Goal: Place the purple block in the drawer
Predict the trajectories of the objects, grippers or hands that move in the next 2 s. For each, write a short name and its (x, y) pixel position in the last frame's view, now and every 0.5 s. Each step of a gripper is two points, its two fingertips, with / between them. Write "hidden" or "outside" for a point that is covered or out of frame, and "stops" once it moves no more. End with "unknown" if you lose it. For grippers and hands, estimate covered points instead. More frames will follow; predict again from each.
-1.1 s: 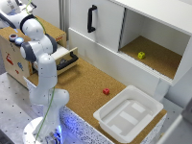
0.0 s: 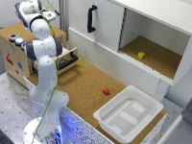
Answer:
gripper: (44, 27)/(36, 32) (45, 32)/(37, 36) (43, 34)/(37, 37) (44, 33)/(41, 35) (47, 40)/(44, 42)

